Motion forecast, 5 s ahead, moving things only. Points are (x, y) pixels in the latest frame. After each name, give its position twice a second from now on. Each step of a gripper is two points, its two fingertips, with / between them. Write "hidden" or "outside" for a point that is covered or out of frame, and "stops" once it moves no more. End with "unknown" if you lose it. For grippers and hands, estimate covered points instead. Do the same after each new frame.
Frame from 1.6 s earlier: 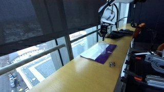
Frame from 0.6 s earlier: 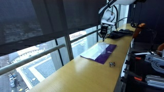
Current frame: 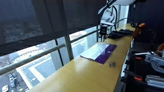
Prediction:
gripper: (104, 42)/(102, 42) (105, 42)/(99, 41) (106, 40)/(97, 38) (105, 42)/(97, 40) (106, 39)/(97, 37) (109, 35)/(100, 32) (113, 33)/(104, 31) (115, 36)/(106, 34) (114, 39)/(106, 37) (111, 42)/(108, 41) (110, 42)/(109, 42)

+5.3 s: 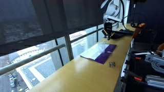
clear plastic straw: (103, 42) (104, 38) (103, 35) (100, 34) (102, 33) (104, 32) (107, 31) (107, 33) (106, 34) (105, 36) (104, 37)
gripper: (109, 40)/(109, 40) (109, 34)/(109, 34) (108, 30)/(108, 30) (104, 29)/(104, 29) (103, 29)/(103, 29) (108, 27)/(108, 27) (113, 26)/(113, 26) (113, 28)/(113, 28) (110, 29)/(110, 29) (109, 30)/(109, 30) (109, 31)/(109, 31)

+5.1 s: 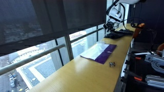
clear plastic straw: (104, 37) (103, 37) (104, 37) (104, 37) (104, 37) (104, 37) (103, 39) (102, 40) stops
gripper: (108, 32)/(108, 32) (108, 32)/(108, 32) (108, 31)/(108, 31) (109, 30)/(109, 30) (109, 31)/(109, 31) (109, 32)/(109, 32) (109, 33)/(109, 33) (108, 34)/(106, 33) (109, 32)/(102, 29) (110, 28)/(103, 24) (112, 26)/(106, 23)

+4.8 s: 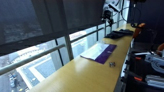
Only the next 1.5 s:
gripper: (111, 26)/(104, 22) (115, 26)/(110, 25) (116, 30)/(114, 31) (116, 31)/(114, 32)

